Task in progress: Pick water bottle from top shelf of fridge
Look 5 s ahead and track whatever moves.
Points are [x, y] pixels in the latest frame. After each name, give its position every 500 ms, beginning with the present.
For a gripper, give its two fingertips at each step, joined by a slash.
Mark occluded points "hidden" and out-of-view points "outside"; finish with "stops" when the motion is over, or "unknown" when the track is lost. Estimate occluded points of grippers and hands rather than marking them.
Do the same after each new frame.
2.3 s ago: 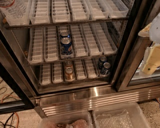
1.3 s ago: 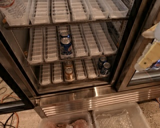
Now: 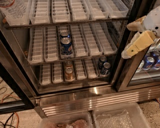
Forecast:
robot gripper: [123, 56]/[127, 26] [105, 64]/[112, 23] [96, 67]/[105, 23] [90, 68]/[101, 25] [80, 68]/[95, 27] [54, 61]/[76, 23] [29, 51]/[56, 13] [27, 50]/[54, 13] [24, 46]/[50, 12] [24, 39]/[49, 8] [25, 32]/[47, 3]

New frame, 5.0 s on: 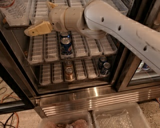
robot gripper: [25, 32]/[47, 3] [21, 26]/[43, 0] [17, 19]/[40, 0] [10, 22]/[36, 0] [5, 26]/[31, 1] [1, 29]/[26, 2] [0, 29]/[25, 2] [0, 29]/[26, 3] [0, 27]/[26, 4] [0, 25]/[25, 5] [0, 23]/[24, 5]

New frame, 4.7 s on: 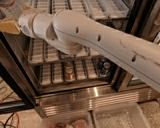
robot gripper: [0, 24]/[24, 5] [0, 22]/[24, 5] [0, 20]/[24, 4] [0, 17]/[21, 4] [1, 15]/[19, 3] [1, 13]/[18, 3] [2, 13]/[19, 3] [1, 11]/[17, 1] [1, 11]/[17, 1] [2, 12]/[17, 1] [4, 13]/[18, 2]

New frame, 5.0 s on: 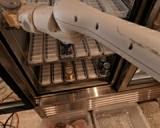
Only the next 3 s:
clear plastic water bottle: [12, 7] [13, 6] [14, 6] [15, 5] [16, 5] [22, 8] [28, 11]
robot gripper: [4, 13]/[18, 2] [4, 13]/[19, 3] [5, 14]/[20, 3] [5, 13]/[22, 2] [6, 12]/[24, 1] [13, 19]/[31, 7] [20, 25]/[38, 13]

